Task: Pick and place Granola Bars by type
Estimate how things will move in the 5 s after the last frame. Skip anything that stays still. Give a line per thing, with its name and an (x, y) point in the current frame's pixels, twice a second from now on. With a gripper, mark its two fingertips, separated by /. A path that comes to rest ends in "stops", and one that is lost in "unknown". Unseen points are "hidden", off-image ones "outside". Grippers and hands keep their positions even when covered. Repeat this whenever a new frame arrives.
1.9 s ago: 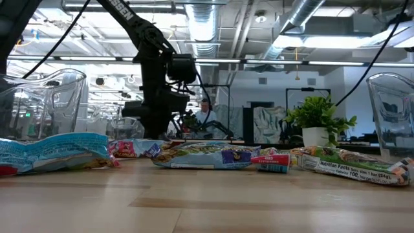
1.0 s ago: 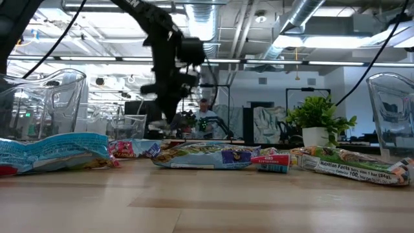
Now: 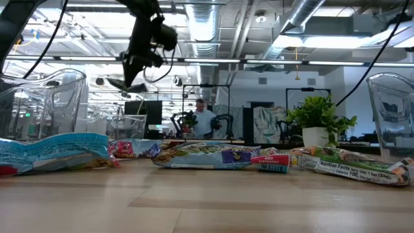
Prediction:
pale blue and purple granola bar: (127, 86) (99, 109) (101, 130) (102, 138) stops
blue and orange granola bar: (197, 147) (197, 147) (197, 147) (197, 147) (197, 147) (197, 147) (197, 147) (198, 147) (201, 141) (232, 102) (282, 43)
robot's left gripper: (126, 86)/(126, 86) (97, 108)/(98, 108) (108, 102)/(109, 102) (110, 36)/(112, 33) outside outside (97, 21)/(100, 14) (108, 25)/(111, 18) (109, 27)/(112, 20) (116, 25)/(117, 17) (142, 29)/(137, 20)
robot's right gripper: outside outside outside/(287, 3) (237, 48)/(234, 55) (217, 117)/(211, 119) (194, 121)/(189, 121) (208, 147)/(200, 144) (213, 150)/(207, 149) (215, 148)/(214, 148) (219, 96)/(219, 97) (284, 39)/(284, 43)

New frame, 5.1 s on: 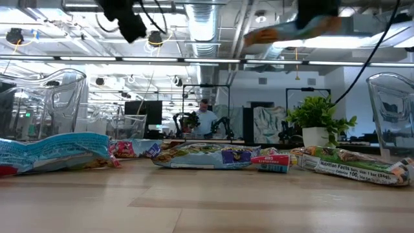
blue and pink granola bar: (144, 149) (144, 149) (144, 149) (144, 149) (144, 149) (144, 149) (144, 149) (144, 149) (146, 148) (159, 129) (171, 66)
robot's left gripper: (146, 35)/(141, 26) (156, 73)/(150, 65) (161, 78)/(156, 70) (160, 71)/(151, 63) (154, 98)/(149, 92) (147, 120)/(154, 116) (147, 120)/(157, 117) (130, 155)/(142, 156) (133, 156)/(141, 156) (159, 141)/(162, 140) (169, 70)/(171, 68)
robot's right gripper: (299, 32)/(300, 36) outside outside outside (360, 25)/(381, 34) outside outside stops

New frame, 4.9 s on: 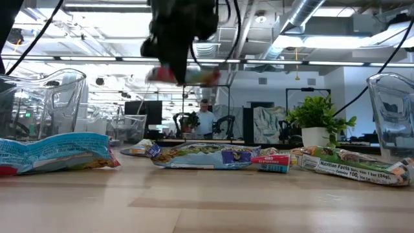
blue and pink granola bar: (184, 76) (126, 29) (74, 7) (5, 50) (6, 114) (6, 140) stops
blue and orange granola bar: (140, 149) (140, 149) (140, 149) (140, 149) (140, 149) (140, 149) (140, 149) (140, 149) (158, 148) (177, 145) (181, 143)
robot's left gripper: (177, 84)/(180, 82) (116, 32)/(117, 30) outside outside outside (3, 4)/outside outside outside outside outside outside
robot's right gripper: outside outside outside outside outside (194, 5)/(187, 12) (148, 83)/(157, 91) (126, 110)/(139, 119) (137, 134)/(150, 137) (187, 142)/(196, 142) (184, 131)/(191, 131)

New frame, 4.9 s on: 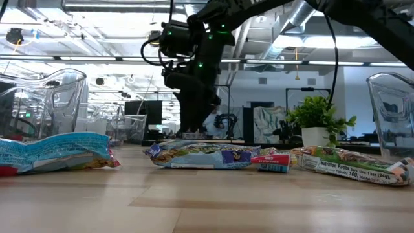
blue and orange granola bar: (181, 142) (180, 146) (181, 146) (182, 145) (182, 145) (205, 112) (227, 78) (250, 45) (297, 37) (345, 30) (374, 26)
robot's right gripper: (184, 130)/(192, 131) (183, 137)/(189, 136) (184, 139)/(189, 137) (191, 148)/(196, 145) (192, 147)/(194, 146) (189, 132)/(190, 133) (188, 68)/(189, 69) (248, 45)/(249, 45) (301, 17)/(302, 18) (344, 15)/(345, 16) (397, 20)/(398, 21)

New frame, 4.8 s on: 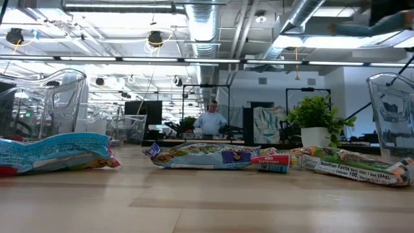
pale blue and purple granola bar: (204, 156) (204, 156) (204, 156) (204, 156) (204, 156) (204, 156) (204, 156) (201, 156) (196, 156) (196, 151) (205, 118)
robot's left gripper: outside (119, 1)/(129, 4) (119, 5)/(129, 8) (131, 14)/(139, 16) (195, 27)/(193, 19) (212, 71)/(207, 55) (226, 72)/(219, 60) (241, 134)/(241, 134) (215, 161)/(211, 167) (207, 163)/(204, 165) (227, 123)/(226, 124)
robot's right gripper: (373, 26)/(374, 27) outside outside outside (352, 19)/(356, 34) (343, 28)/(346, 39) (361, 3)/(359, 16) outside/(358, 8) outside/(359, 11) stops

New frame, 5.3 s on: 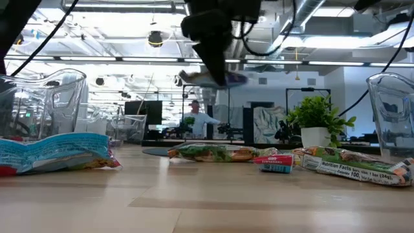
pale blue and purple granola bar: (213, 79) (169, 74) (149, 80) (138, 83) (127, 105) (116, 126) (111, 135) stops
robot's left gripper: (224, 85)/(224, 86) (172, 81)/(171, 82) (149, 84)/(150, 85) (139, 88)/(141, 89) (116, 94)/(118, 95) (104, 114)/(108, 116) (112, 97)/(117, 94) (114, 44)/(116, 38) (110, 37)/(112, 31) stops
robot's right gripper: outside/(356, 9) outside/(353, 5) outside/(345, 7) (316, 8)/(326, 22) (307, 14)/(317, 25) (279, 16)/(289, 28) (269, 24)/(279, 39) (267, 73)/(278, 88) (287, 107)/(309, 122) (289, 124)/(308, 134) (317, 158)/(325, 165)

